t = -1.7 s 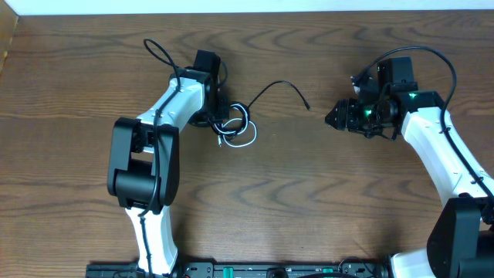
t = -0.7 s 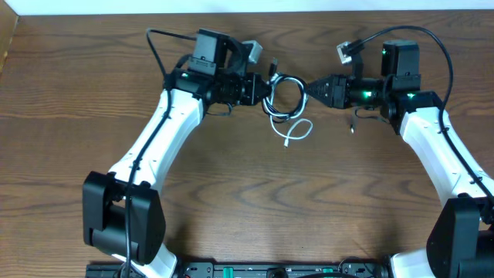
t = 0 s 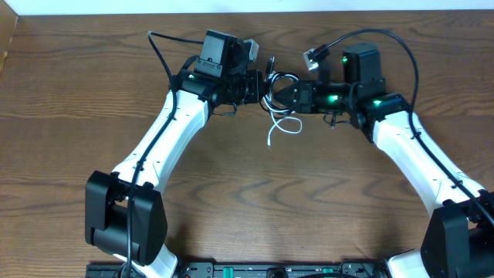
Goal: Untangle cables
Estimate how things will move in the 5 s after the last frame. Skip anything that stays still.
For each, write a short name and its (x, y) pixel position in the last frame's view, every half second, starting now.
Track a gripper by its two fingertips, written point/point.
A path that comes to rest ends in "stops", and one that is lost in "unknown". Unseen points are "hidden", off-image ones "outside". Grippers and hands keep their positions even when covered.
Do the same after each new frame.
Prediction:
black cable: (289, 97) (287, 106) (287, 106) (285, 119) (283, 137) (283, 137) (287, 137) (289, 134) (293, 118) (290, 112) (287, 106)
white cable: (281, 104) (275, 114) (277, 117) (283, 130) (289, 147) (289, 147) (289, 147) (290, 144) (293, 132) (289, 127) (286, 121)
robot's left gripper: (267, 89)/(268, 89) (277, 92)/(278, 92) (279, 93)/(280, 92) (279, 92)/(280, 91) (261, 121)/(267, 121) (275, 127)/(289, 132) (292, 147)/(306, 151) (295, 144)/(296, 145) (308, 116)/(309, 116) (302, 107)/(303, 107) (299, 104)/(300, 104)
robot's right gripper: (276, 95)/(282, 96) (277, 93)/(284, 94) (282, 97)/(288, 99) (286, 99)/(293, 102) (324, 105)/(334, 112) (329, 107)/(340, 114) (347, 108)/(358, 117) (346, 110)/(358, 118) (331, 102)/(341, 107) (317, 94)/(325, 98) (301, 98)/(309, 103)

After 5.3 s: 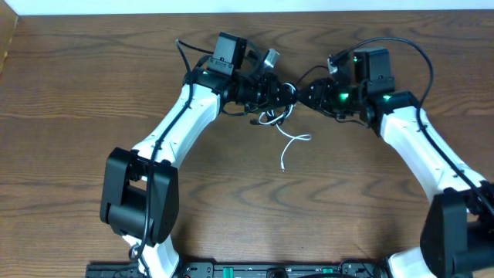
black cable: (286, 102) (292, 99) (312, 113) (329, 126) (328, 124) (328, 123) (327, 123) (321, 122) (315, 121) (308, 133) (301, 144)
white cable: (284, 117) (293, 115) (311, 124) (326, 134) (324, 134) (323, 132) (320, 132) (317, 132) (314, 131) (318, 139) (321, 147)
robot's left gripper: (296, 101)/(297, 101) (305, 89)/(306, 89) (262, 73)/(262, 72) (259, 96)/(273, 91) (306, 107)/(316, 113) (327, 123)/(336, 135) (330, 119)/(343, 134) (337, 127)/(338, 128) (304, 105)/(305, 105) (257, 95)/(258, 95) (262, 94)/(269, 95)
robot's right gripper: (295, 95)/(303, 100) (290, 97)/(296, 101) (327, 121)/(327, 121) (340, 124)/(340, 124) (334, 125)/(334, 125) (334, 121)/(334, 121) (331, 122)/(331, 122) (333, 123)/(333, 123) (334, 133)/(334, 133) (385, 155)/(385, 155) (331, 135)/(340, 137)

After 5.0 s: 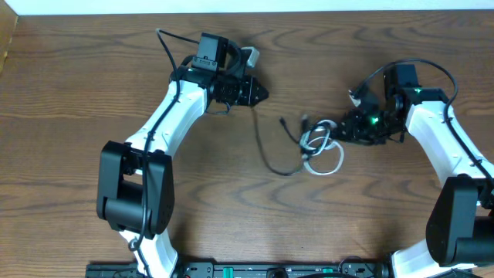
black cable: (301, 144) (293, 148) (293, 148) (293, 148) (295, 145) (303, 130) (306, 120) (311, 120) (309, 119) (316, 124) (301, 129)
white cable: (321, 147) (313, 154) (313, 154) (313, 154) (313, 152) (316, 136) (315, 124) (322, 124) (323, 123) (331, 128) (317, 134)
robot's left gripper: (262, 94)/(269, 95) (274, 109)/(286, 112) (291, 134)/(306, 136) (292, 150)/(307, 150) (298, 151)/(299, 151) (313, 115)/(314, 115) (308, 111)/(309, 111) (289, 111)/(310, 112) (305, 125)/(316, 124) (296, 122)/(298, 122) (278, 106)/(279, 106)
robot's right gripper: (331, 135)/(340, 137) (341, 128)/(367, 138) (351, 128)/(375, 139) (352, 128)/(375, 139) (349, 128)/(373, 139) (321, 112)/(330, 115) (322, 117)/(322, 117) (329, 116)/(329, 116) (330, 115)/(330, 116) (336, 124)/(337, 124) (348, 128)/(359, 132)

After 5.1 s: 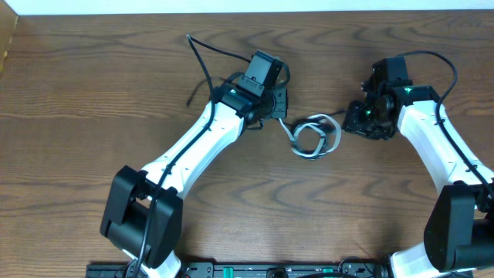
black cable: (296, 130) (287, 124) (287, 124) (286, 124) (287, 123) (295, 123) (297, 112) (293, 102) (286, 94) (279, 88) (262, 99)
white cable: (313, 135) (302, 136) (302, 136) (301, 136) (302, 136) (311, 135) (308, 117) (301, 101) (294, 95) (288, 93) (269, 107)
robot's left gripper: (277, 103)/(279, 103) (274, 116)/(286, 117) (280, 124)/(292, 126) (283, 125)/(293, 127) (284, 125)/(292, 127) (298, 130)/(299, 130) (291, 106)/(292, 107) (280, 97)/(281, 96) (273, 93)/(274, 92) (274, 94)/(275, 92) (259, 108)/(259, 107)
robot's right gripper: (343, 126)/(354, 130) (340, 123)/(353, 128) (345, 120)/(359, 127) (344, 120)/(360, 128) (343, 120)/(360, 128) (342, 120)/(361, 129) (321, 111)/(340, 115) (316, 108)/(330, 111) (303, 105)/(318, 111) (301, 92)/(317, 99) (307, 81)/(324, 87)

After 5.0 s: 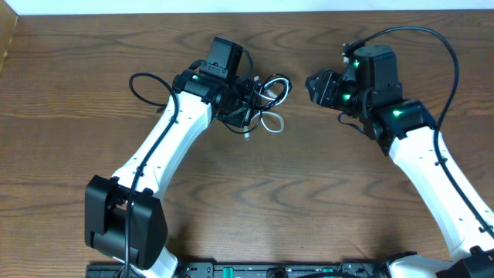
black cable: (262, 99) (265, 100) (270, 104) (269, 105) (275, 122) (281, 138) (281, 138) (281, 136) (280, 137) (276, 133) (285, 111)
white cable: (269, 107) (271, 107) (277, 108) (275, 108) (286, 124) (298, 140) (299, 141) (299, 141) (298, 142) (294, 140) (294, 110)
robot's left gripper: (259, 108)/(259, 107) (262, 110)/(263, 109) (268, 114)/(269, 112) (269, 114)/(269, 113) (275, 115)/(276, 114) (277, 123)/(288, 125) (286, 136)/(300, 141) (318, 145)/(329, 159) (298, 147)/(309, 161) (299, 157)/(300, 158) (304, 99)/(305, 99)
robot's right gripper: (307, 81)/(324, 87) (279, 99)/(295, 102) (275, 112)/(288, 114) (280, 113)/(292, 116) (295, 111)/(307, 115) (304, 111)/(315, 115) (343, 105)/(354, 112) (369, 108)/(383, 117) (369, 115)/(383, 125) (368, 117)/(382, 126) (343, 100)/(357, 107)

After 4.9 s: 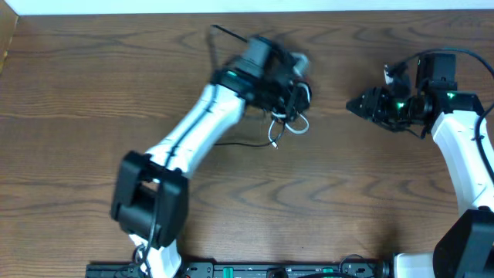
black cable: (284, 111) (287, 108) (286, 106) (286, 106) (297, 99) (300, 111) (313, 128) (318, 134) (313, 135) stops
white cable: (291, 112) (305, 100) (297, 92) (294, 88) (296, 82) (301, 95) (316, 111) (321, 118) (315, 120) (317, 124) (317, 124)
robot's left gripper: (308, 108)/(309, 108) (311, 79)/(312, 78) (309, 66)/(309, 65) (306, 65)/(307, 64) (306, 67)/(307, 66) (311, 73)/(312, 72) (305, 55)/(305, 54) (276, 50)/(276, 50) (297, 96)/(306, 93) (294, 95)/(312, 87) (316, 108)/(334, 102)
robot's right gripper: (348, 106)/(363, 113) (310, 91)/(321, 93) (304, 82)/(314, 81) (302, 80)/(310, 82) (310, 68)/(320, 71) (300, 75)/(311, 78) (309, 93)/(309, 93) (322, 103)/(322, 103) (312, 107)/(312, 107) (314, 111)/(314, 111) (315, 111)/(315, 111)

